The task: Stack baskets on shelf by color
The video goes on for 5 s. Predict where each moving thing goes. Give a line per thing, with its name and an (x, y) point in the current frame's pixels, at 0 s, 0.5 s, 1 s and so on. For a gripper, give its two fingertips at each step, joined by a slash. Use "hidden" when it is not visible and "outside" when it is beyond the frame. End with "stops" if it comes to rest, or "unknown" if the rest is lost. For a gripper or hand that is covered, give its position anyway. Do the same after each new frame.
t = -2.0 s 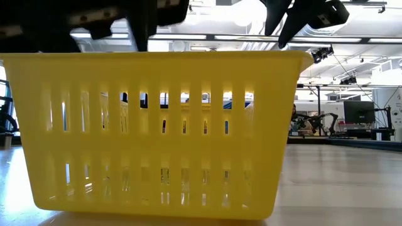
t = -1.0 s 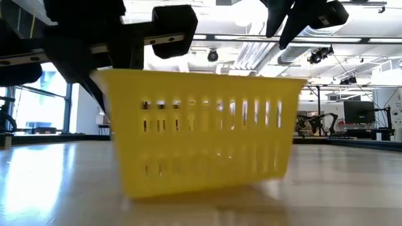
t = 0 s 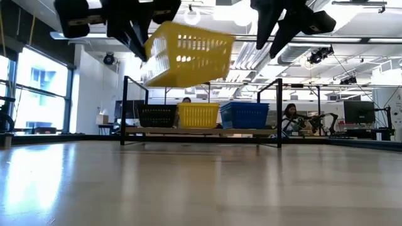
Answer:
yellow plastic basket: (187, 55) (182, 67) (183, 69) (188, 67) (194, 64) (201, 64) (205, 68) (202, 74) (202, 88) (204, 96) (203, 100)
robot's left gripper: (147, 60)/(147, 60) (154, 68)/(154, 68) (156, 69)/(156, 69) (163, 66)/(163, 66) (169, 61)/(169, 61) (173, 61)/(171, 62) (177, 55)/(174, 60) (164, 49)/(163, 52) (149, 43)/(150, 45) (148, 45)/(148, 46) (146, 46)/(146, 48)
robot's right gripper: (259, 50)/(269, 56) (232, 51)/(239, 56) (202, 30)/(201, 33) (212, 54)/(209, 54) (218, 69)/(214, 68) (213, 68)/(213, 68) (209, 70)/(209, 70) (204, 76)/(204, 76) (201, 91)/(201, 91) (206, 99)/(206, 99) (207, 100)/(207, 99)

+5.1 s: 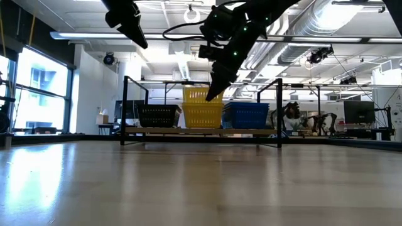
yellow plastic basket: (203, 100) (203, 113) stops
robot's left gripper: (146, 46)/(146, 48) (146, 46)/(146, 48) (138, 49)/(136, 47) (137, 47)/(134, 44) (138, 46)/(136, 44) (139, 46)/(137, 44) (140, 46)/(137, 44) (142, 44)/(140, 42) stops
robot's right gripper: (206, 100)/(207, 99) (213, 87)/(215, 87) (233, 83)/(237, 84) (278, 74)/(281, 73) (357, 60)/(361, 59) outside outside outside outside outside outside

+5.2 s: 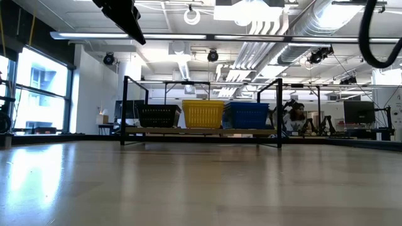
black plastic basket: hidden hidden hidden hidden hidden (242, 68) (237, 68) (225, 62) (212, 58) (198, 59) (185, 62)
robot's left gripper: (144, 43)/(142, 41) (144, 43)/(142, 41) (144, 43)/(142, 41) (150, 35)/(148, 31) (155, 11)/(148, 5) (164, 1)/outside (190, 31)/(179, 34) (181, 43)/(168, 48) (171, 51)/(161, 54) (162, 51)/(162, 51) (147, 63)/(147, 63)
robot's right gripper: outside outside outside outside (347, 73)/(347, 74) (280, 69)/(280, 69) (272, 72)/(272, 72) (268, 73)/(268, 73) (250, 61)/(250, 61) (244, 59)/(245, 61) (235, 55)/(244, 65)

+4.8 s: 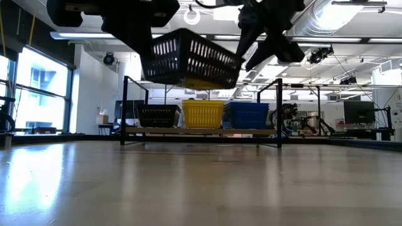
black plastic basket: (190, 60) (176, 65) (162, 70) (159, 89) (159, 102) (158, 108) (157, 114) stops
robot's left gripper: (151, 58)/(151, 58) (148, 61)/(148, 61) (146, 63)/(146, 63) (149, 84)/(149, 84) (148, 96)/(148, 96) (152, 93)/(150, 96) (156, 66)/(155, 65) (135, 34)/(134, 28) (111, 48)/(108, 42) (100, 63)/(97, 57) (102, 74)/(98, 68)
robot's right gripper: (237, 60)/(245, 69) (238, 37)/(245, 48) (241, 31)/(247, 41) (241, 32)/(247, 41) (241, 32)/(247, 42) (241, 32)/(248, 42) (241, 36)/(248, 45) (242, 35)/(248, 44) (238, 22)/(244, 32) outside outside

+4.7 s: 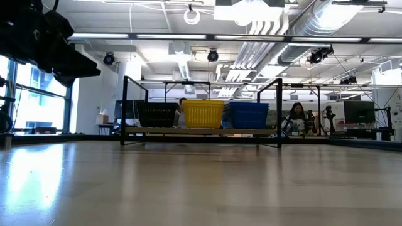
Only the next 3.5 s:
robot's right gripper: outside outside/(302, 6) (303, 37)/(302, 47) (301, 72)/(301, 80) (302, 78)/(302, 86) stops

